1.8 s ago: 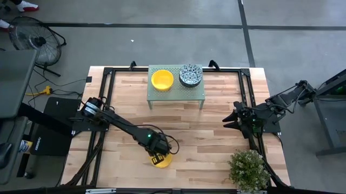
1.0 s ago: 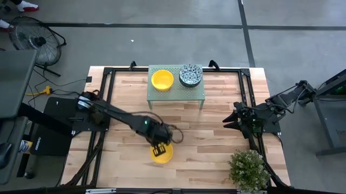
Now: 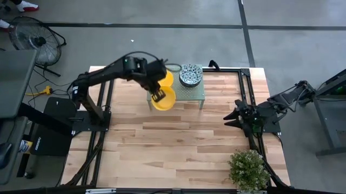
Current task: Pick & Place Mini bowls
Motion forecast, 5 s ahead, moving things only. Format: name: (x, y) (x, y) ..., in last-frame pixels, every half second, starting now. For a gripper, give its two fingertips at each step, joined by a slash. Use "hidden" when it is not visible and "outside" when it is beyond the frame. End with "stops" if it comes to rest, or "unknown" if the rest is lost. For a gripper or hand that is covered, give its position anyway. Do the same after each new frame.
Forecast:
yellow mini bowl: (163, 99) (161, 79) (161, 79) (162, 79) (162, 79) stops
robot's left gripper: (158, 89)/(158, 89) (155, 73)/(155, 73) (156, 72)/(156, 72) (153, 71)/(153, 71) (154, 72)/(154, 72) (155, 73)/(156, 74) (158, 68)/(161, 72) (157, 52)/(160, 56) (162, 59)/(164, 65) (166, 67)/(167, 73) (163, 87)/(165, 93)
robot's right gripper: (224, 124)/(223, 120) (226, 123)/(225, 118) (226, 121)/(225, 117) (226, 121)/(225, 117) (226, 121)/(225, 117) (226, 121)/(225, 117) (226, 121)/(225, 117) (226, 121)/(225, 117) (229, 117)/(228, 113) (234, 109)/(233, 105) (229, 112)/(227, 108)

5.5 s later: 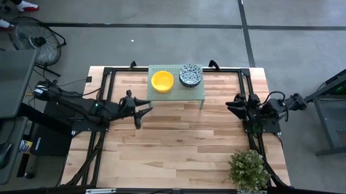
robot's left gripper: (151, 100)/(153, 106) (147, 108)/(149, 114) (143, 110)/(145, 115) (139, 113)/(141, 118) (139, 114)/(140, 119) (139, 116)/(140, 121) (140, 119)/(141, 125) (141, 128)/(140, 133) stops
robot's right gripper: (228, 107)/(226, 103) (223, 105)/(221, 102) (220, 107)/(219, 104) (220, 107)/(219, 104) (220, 106)/(219, 103) (219, 105)/(219, 102) stops

